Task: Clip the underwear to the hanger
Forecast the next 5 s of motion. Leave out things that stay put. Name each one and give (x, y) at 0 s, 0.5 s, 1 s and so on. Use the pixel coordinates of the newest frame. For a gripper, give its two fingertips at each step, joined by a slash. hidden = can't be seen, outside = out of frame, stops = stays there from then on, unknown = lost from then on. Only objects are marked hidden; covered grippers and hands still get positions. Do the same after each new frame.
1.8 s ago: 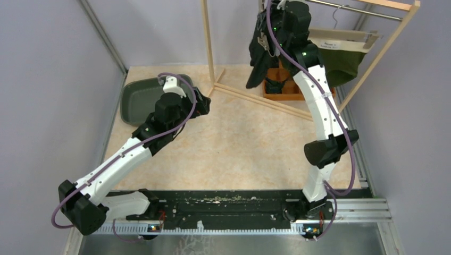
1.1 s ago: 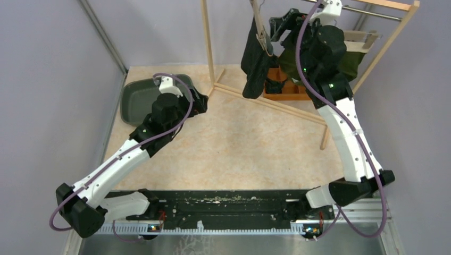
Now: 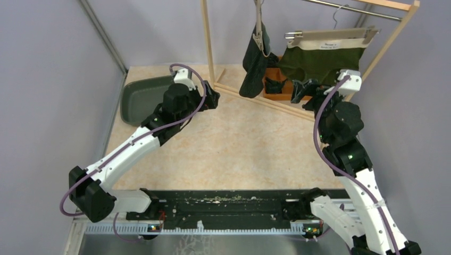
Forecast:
robot's left gripper: (199, 96)/(218, 94) (200, 96)/(219, 94) (200, 97)/(219, 95) (200, 96)/(219, 95) (200, 96)/(219, 95) (204, 73)/(223, 72) (215, 40)/(236, 40) (228, 39)/(247, 43) (238, 40)/(255, 46) (241, 39)/(257, 45) (244, 39)/(259, 45)
robot's right gripper: (296, 80)/(320, 84) (297, 92)/(321, 96) (295, 96)/(318, 99) (291, 95)/(314, 99) (290, 95)/(313, 99) (276, 92)/(296, 91) (262, 81)/(282, 80) (256, 79)/(276, 77) (244, 66)/(262, 62) (245, 57)/(263, 52) (248, 56)/(266, 52)

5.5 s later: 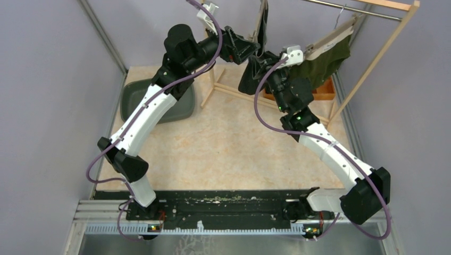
black underwear: (254, 54) (256, 56) (257, 51) (257, 48) (255, 49) (257, 49) (258, 49) (257, 49) (256, 49) (262, 49) (270, 48)
robot's left gripper: (245, 38)/(259, 45) (244, 40)/(259, 46) (239, 40)/(255, 44) (239, 38)/(256, 41) (239, 38)/(255, 40) (242, 36)/(254, 38) (245, 37)/(251, 38) (245, 35)/(250, 36) (242, 33)/(254, 34) (248, 32)/(248, 32) (248, 32)/(248, 32)
robot's right gripper: (252, 55)/(263, 53) (261, 53)/(262, 53) (258, 53)/(259, 53) (251, 56)/(251, 55) (248, 56)/(249, 55) (245, 54)/(246, 54) stops

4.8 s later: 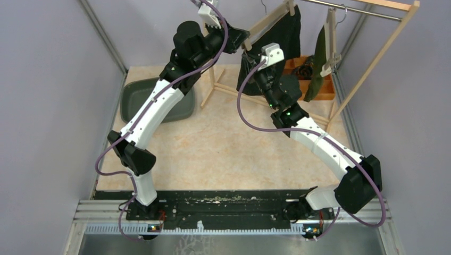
black underwear: (270, 48) (269, 49) (269, 51) (269, 51) (268, 51) (267, 53) (267, 56) (271, 60) (275, 63) stops
beige clip hanger: (268, 22) (270, 23) (271, 24) (271, 24) (271, 25) (271, 26) (272, 27) (275, 30) (280, 34) stops
robot's left gripper: (248, 32)/(248, 32) (248, 31)/(249, 31) (249, 31)/(250, 31) (250, 31)/(251, 31) (250, 31)/(251, 31) (250, 30)/(251, 30) (250, 33)/(252, 33) (252, 43)/(253, 43) (257, 41)/(258, 41) stops
robot's right gripper: (243, 54)/(244, 53) (241, 54)/(241, 54) (239, 53)/(240, 52) (239, 57)/(240, 57) (239, 57)/(240, 56) (236, 57)/(236, 57) (236, 64)/(237, 63) (246, 68)/(246, 67) (247, 72)/(248, 72) stops

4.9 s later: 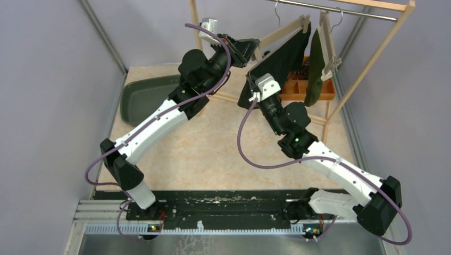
black underwear: (276, 65) (274, 65) (272, 65) (270, 65) (268, 65) (266, 65) (266, 65) stops
robot's right gripper: (247, 74)/(247, 74) (245, 72)/(245, 72) (244, 70)/(245, 69) (242, 68)/(243, 68) (241, 67)/(242, 66) (241, 64)/(241, 63) (241, 65)/(241, 65) (243, 68)/(243, 67) (242, 68)/(243, 67) (240, 65)/(241, 64) (239, 63)/(240, 62)

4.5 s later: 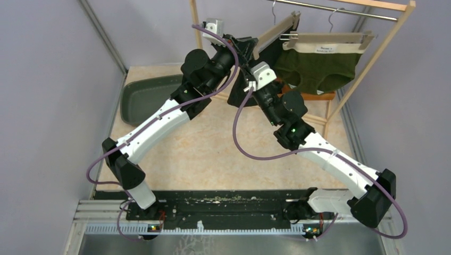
black underwear: (264, 65) (263, 65) (262, 65) (260, 65) (253, 68) (246, 70) (249, 65) (250, 66) (244, 72) (247, 68) (244, 72)
beige clip hanger: (276, 32) (276, 32) (275, 32) (273, 32) (263, 32) (254, 32) stops
robot's left gripper: (256, 39)/(257, 40) (255, 39)/(257, 39) (255, 39)/(257, 39) (252, 38)/(259, 40) (238, 36)/(258, 41) (191, 48)/(212, 48) (184, 60)/(205, 59) (183, 70)/(205, 69) (199, 79)/(220, 83) (191, 85)/(212, 89) (190, 84)/(211, 89)
robot's right gripper: (240, 65)/(241, 64) (239, 63)/(240, 62) (239, 61)/(240, 60) (239, 61)/(239, 61) (234, 64)/(235, 63) (235, 60)/(236, 59) (227, 65)/(245, 52) (262, 80)/(288, 72) (305, 105)/(331, 112) (322, 113)/(347, 123) (322, 112)/(348, 122)

